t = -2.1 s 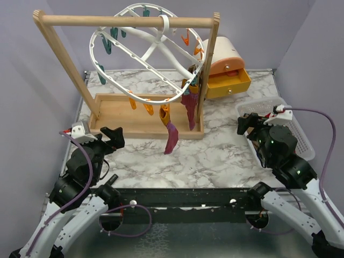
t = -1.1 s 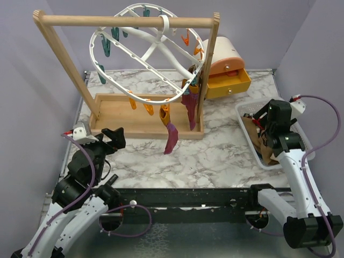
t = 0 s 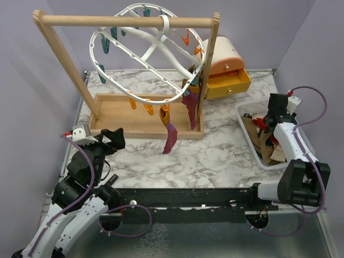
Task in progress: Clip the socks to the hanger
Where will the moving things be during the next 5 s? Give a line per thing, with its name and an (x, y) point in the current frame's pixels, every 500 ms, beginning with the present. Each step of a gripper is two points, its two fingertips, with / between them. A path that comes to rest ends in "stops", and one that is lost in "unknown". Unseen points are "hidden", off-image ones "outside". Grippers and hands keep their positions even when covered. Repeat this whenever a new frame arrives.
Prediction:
brown sock: (266, 143) (262, 128) (258, 113) (239, 122) (223, 139) (212, 140) (195, 150) (174, 160) (167, 160) (161, 162) (161, 164)
robot's left gripper: (102, 134)/(122, 128) (102, 134)/(122, 128) (104, 133)/(123, 128) (103, 134)/(122, 128) (103, 132)/(120, 136) (128, 123)/(141, 140) (137, 126)/(146, 147) (144, 136)/(149, 159) (146, 137)/(151, 160) (148, 140)/(152, 158) (151, 146)/(152, 150)
robot's right gripper: (273, 123)/(282, 128) (276, 125)/(276, 125) (278, 95)/(278, 95) (248, 107)/(248, 107) (223, 127)/(223, 127) (211, 120)/(211, 120) (198, 141)/(198, 141) (174, 145)/(174, 145) (163, 149)/(163, 149) (159, 153)/(159, 153) (157, 154)/(157, 154)

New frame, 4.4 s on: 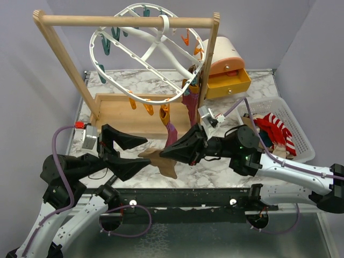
brown sock: (161, 161) (161, 164) (153, 164) (142, 164) (134, 163) (130, 161) (131, 155) (131, 157) (159, 161) (196, 179) (183, 162)
robot's left gripper: (147, 139)/(151, 159) (151, 144)/(153, 152) (148, 148)/(148, 148) (135, 144)/(135, 144) (124, 142)/(124, 143) (122, 138)/(122, 138) (125, 133)/(125, 134) (125, 134)/(125, 134) (118, 135)/(132, 148) (118, 132)/(135, 145) (141, 142)/(151, 165)
robot's right gripper: (160, 152)/(160, 152) (158, 154)/(158, 154) (162, 160)/(161, 148) (177, 162)/(177, 146) (174, 169)/(174, 154) (158, 188)/(157, 169) (146, 181)/(150, 164) (141, 176)/(142, 171) (169, 176)/(169, 176) (185, 176)/(185, 176) (174, 159)/(174, 159)

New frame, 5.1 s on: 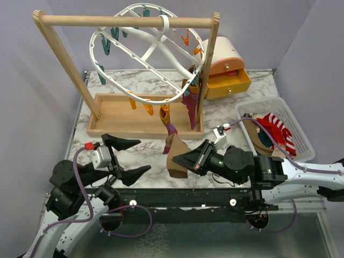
brown sock: (177, 156) (175, 166) (161, 152) (151, 148) (154, 150) (157, 151) (152, 158) (158, 158) stops
robot's left gripper: (141, 141)/(151, 165) (139, 135)/(151, 158) (139, 136)/(151, 159) (141, 137)/(151, 157) (144, 140)/(151, 156) (147, 147)/(148, 147) (146, 149)/(146, 150) (151, 147)/(151, 148) (156, 151)/(156, 151) stops
robot's right gripper: (174, 157)/(174, 157) (166, 149)/(166, 149) (155, 142)/(155, 142) (146, 140)/(146, 140) (146, 140)/(146, 140) (146, 140)/(146, 141) (166, 138)/(170, 147) (170, 158)/(177, 144) (166, 159)/(169, 143) (159, 154)/(162, 139) (158, 151)/(158, 143)

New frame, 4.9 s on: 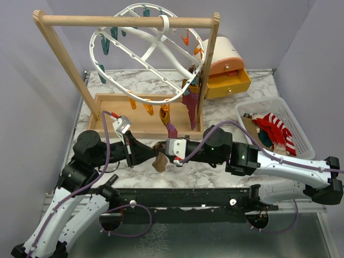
brown sock: (160, 158) (158, 159) (161, 159) (162, 162) (158, 163) (154, 160) (147, 153) (143, 146) (139, 141) (140, 144) (140, 144)
robot's left gripper: (158, 152)/(158, 153) (158, 152)/(158, 153) (151, 145)/(160, 158) (136, 142)/(148, 162) (151, 147)/(154, 156) (153, 150)/(153, 150) (141, 141)/(142, 141) (139, 135)/(139, 135) (137, 131)/(137, 131) stops
robot's right gripper: (157, 148)/(158, 143) (160, 155)/(160, 142) (160, 149)/(160, 149) (165, 154)/(165, 154) (160, 155)/(160, 155) (158, 155)/(159, 151) (166, 125)/(180, 115) (154, 106)/(168, 98) (147, 126)/(158, 115) (148, 111)/(162, 106) (172, 101)/(187, 99)

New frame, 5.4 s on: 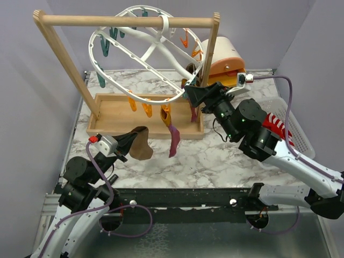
brown sock: (140, 144) (141, 144) (140, 144) (141, 144) (141, 144) (142, 143) (149, 139) (151, 137) stops
white round clip hanger: (147, 55) (149, 52) (154, 50) (155, 54) (155, 58) (155, 60) (153, 59) (153, 59) stops
robot's left gripper: (137, 132)/(137, 132) (137, 132)/(137, 132) (137, 132)/(137, 132) (137, 132)/(137, 132) (137, 132)/(137, 132) (139, 132)/(139, 132) (147, 128)/(147, 128) (150, 124)/(150, 124) stops
robot's right gripper: (186, 86)/(198, 89) (180, 88)/(185, 93) (191, 83)/(193, 85) (202, 74)/(205, 77) (202, 70)/(206, 75) (206, 73)/(215, 79) (218, 93)/(230, 88) (180, 124)/(192, 112) (177, 115)/(188, 108) (172, 110)/(184, 105) (172, 104)/(186, 101)

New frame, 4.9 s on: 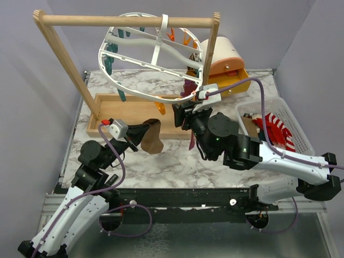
white round clip hanger: (151, 58) (150, 58) (149, 58) (150, 58) (153, 60) (158, 63) stops
robot's right gripper: (174, 104)/(187, 101) (172, 109)/(184, 106) (168, 108)/(182, 105) (169, 104)/(181, 102) (174, 102)/(179, 101) (193, 100)/(199, 100) (197, 101)/(210, 99) (191, 103)/(208, 101) (191, 98)/(207, 97) (187, 99)/(207, 97) (186, 96)/(204, 95)

